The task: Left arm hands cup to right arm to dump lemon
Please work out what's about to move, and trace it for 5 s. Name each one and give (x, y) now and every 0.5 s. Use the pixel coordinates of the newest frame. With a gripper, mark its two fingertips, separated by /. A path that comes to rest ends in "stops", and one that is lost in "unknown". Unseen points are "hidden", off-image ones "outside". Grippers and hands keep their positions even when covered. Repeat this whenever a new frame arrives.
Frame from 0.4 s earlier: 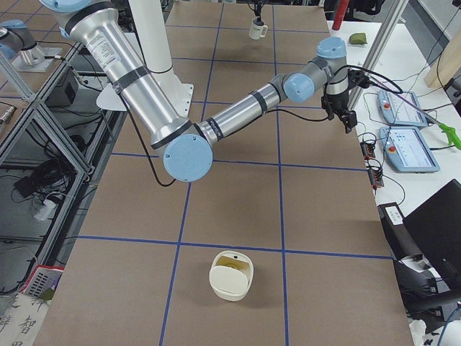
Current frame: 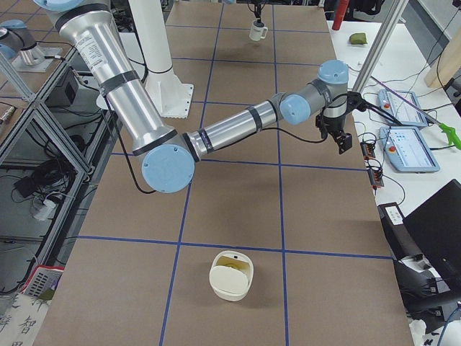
robot's left gripper: (260, 24)/(260, 24) (264, 27)/(264, 27) (264, 24)/(263, 28) (265, 13)/(262, 18) outside/(261, 3) outside/(256, 1) outside stops
robot's right gripper: (324, 139)/(340, 154) (315, 154)/(330, 170) (312, 159)/(325, 177) (301, 177)/(311, 196) (280, 201)/(287, 223) (259, 208)/(262, 232) (241, 216)/(242, 240) (237, 212)/(239, 236) stops

